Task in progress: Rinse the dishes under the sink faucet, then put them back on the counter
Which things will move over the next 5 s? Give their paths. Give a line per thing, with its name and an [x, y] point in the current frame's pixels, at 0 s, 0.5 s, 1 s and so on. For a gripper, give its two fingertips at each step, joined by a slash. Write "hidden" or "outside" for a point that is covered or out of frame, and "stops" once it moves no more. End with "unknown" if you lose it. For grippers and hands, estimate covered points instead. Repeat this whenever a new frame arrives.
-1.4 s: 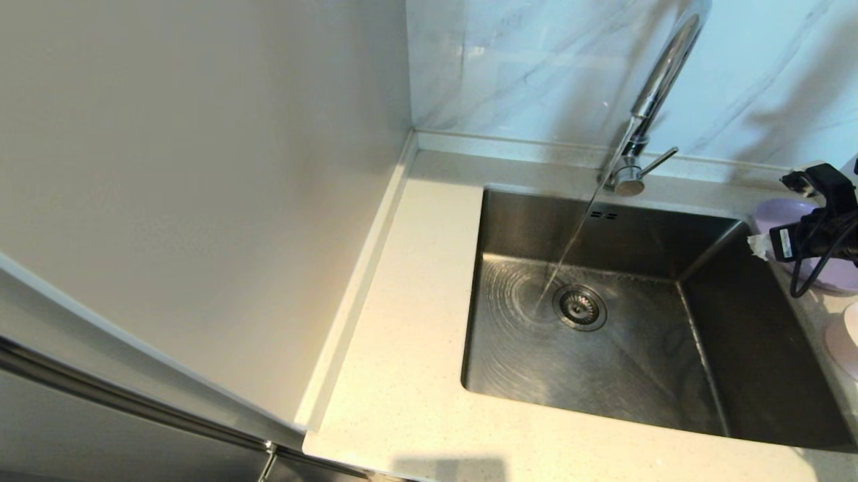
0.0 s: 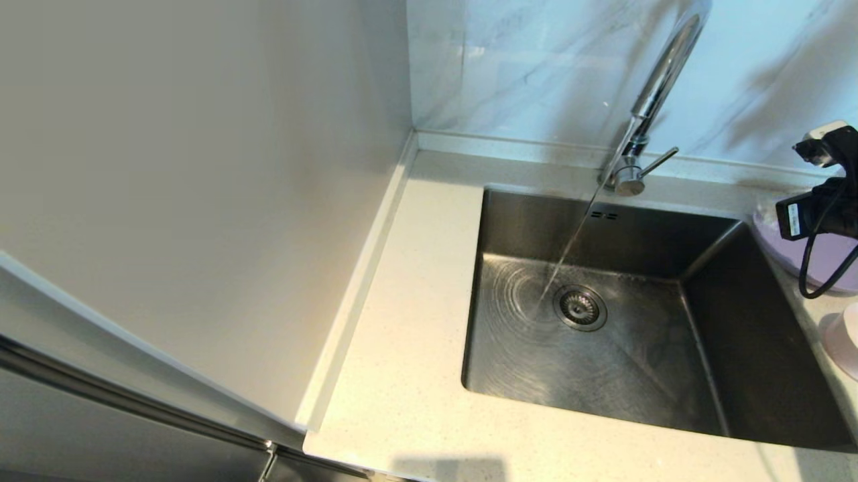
robot's right gripper: [772, 208]/[794, 202] [772, 185]/[774, 184] [846, 181]/[848, 180] outside outside outside outside outside outside [827, 348]/outside [813, 358]/outside

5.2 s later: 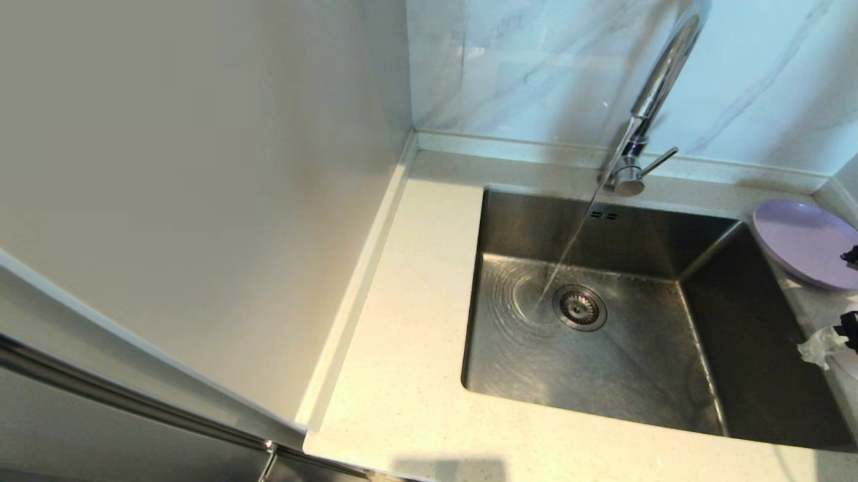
pink bowl: [855, 343] [855, 343] [855, 343] [856, 341] hidden hidden [786, 261] [722, 258] [653, 243] [606, 227] [592, 222]
robot's right gripper: [811, 359]/outside [831, 358]/outside [844, 352]/[845, 352] [844, 347]/[845, 347] outside [844, 298]/[846, 298] [764, 281]/[765, 281] [707, 302]/[707, 301] [649, 275]/[649, 274] [598, 258]/[598, 257] [585, 251]/[585, 250]

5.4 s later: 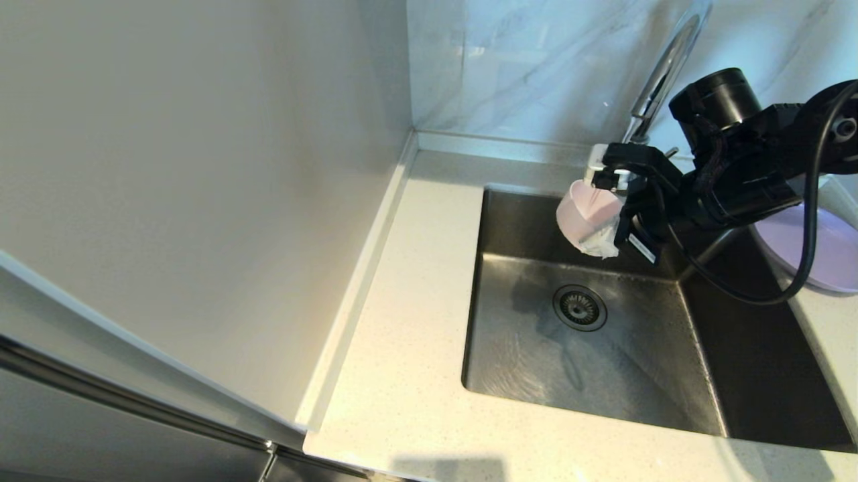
pink bowl: [591, 217] [617, 222] [644, 227] [658, 226] [659, 221] [652, 218] [645, 216] [636, 211] [626, 206] [617, 202] [614, 201]
robot's right gripper: [586, 246]/[586, 245] [606, 243]/[607, 242] [643, 246]/[643, 245] [645, 225]/[646, 225] [667, 214]/[667, 215] [667, 218]/[667, 219] [650, 202]/[650, 203] [637, 193]/[637, 193] [625, 190]/[625, 190] [611, 182]/[612, 182] [613, 181]/[613, 182]

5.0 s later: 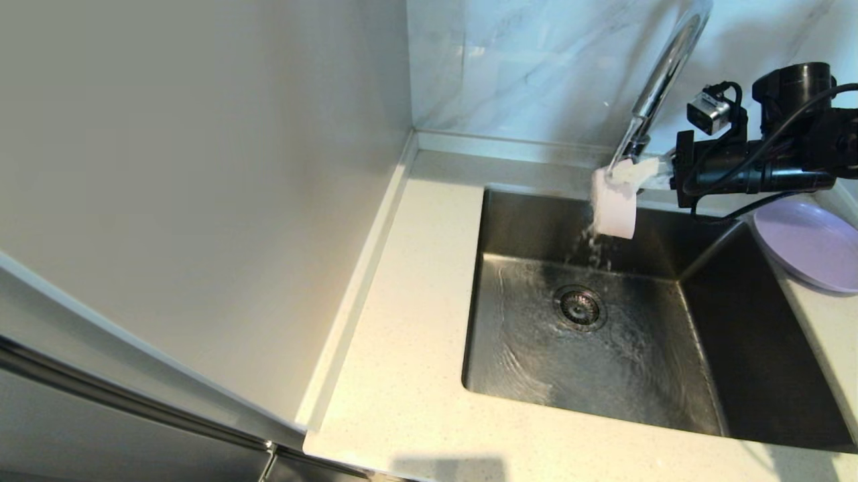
pink bowl: [614, 201] [660, 214] [725, 238] [735, 233] [745, 227] [758, 217] [804, 141] [810, 137] [788, 167] [796, 145] [836, 68]
robot's right gripper: [613, 181]/[613, 182] [655, 195]/[655, 196] [720, 222]/[721, 223] [724, 283]/[724, 284] [783, 158]/[783, 160] [781, 170]/[780, 172] outside outside outside outside outside

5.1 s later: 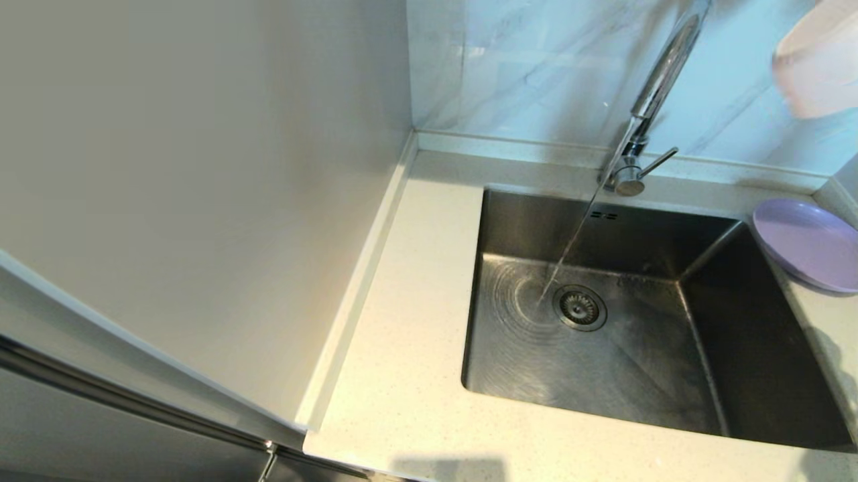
pink bowl: [842, 56] [853, 63] [818, 141] [820, 139] [823, 138] [852, 57] [829, 82] [833, 82] [853, 82] [845, 137] [838, 192]
robot's right gripper: outside outside outside outside outside outside [823, 121]/[821, 124] outside outside outside [828, 184]/[829, 185]

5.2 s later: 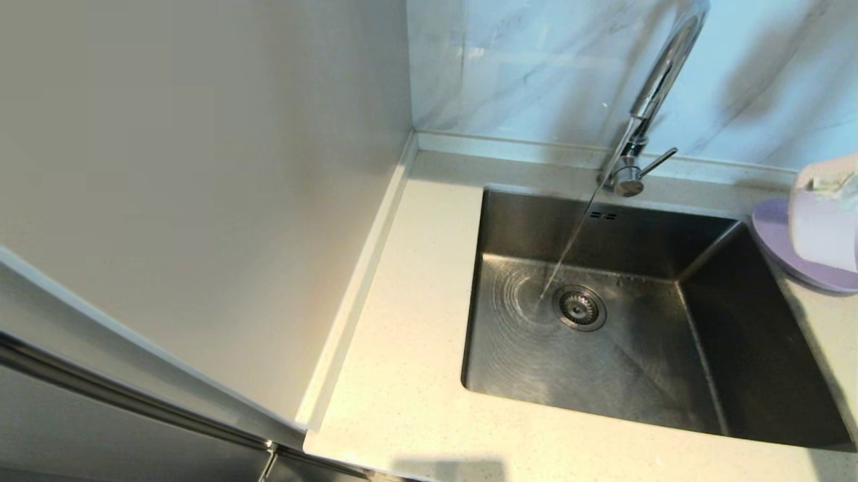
pink bowl: [835, 214] [847, 270] hidden hidden hidden [857, 335] stops
robot's right gripper: [819, 189]/[820, 190] [824, 278]/[826, 277] [844, 327]/[846, 327] [847, 330]/[849, 330] outside [847, 338]/outside [851, 320]/outside outside outside outside outside

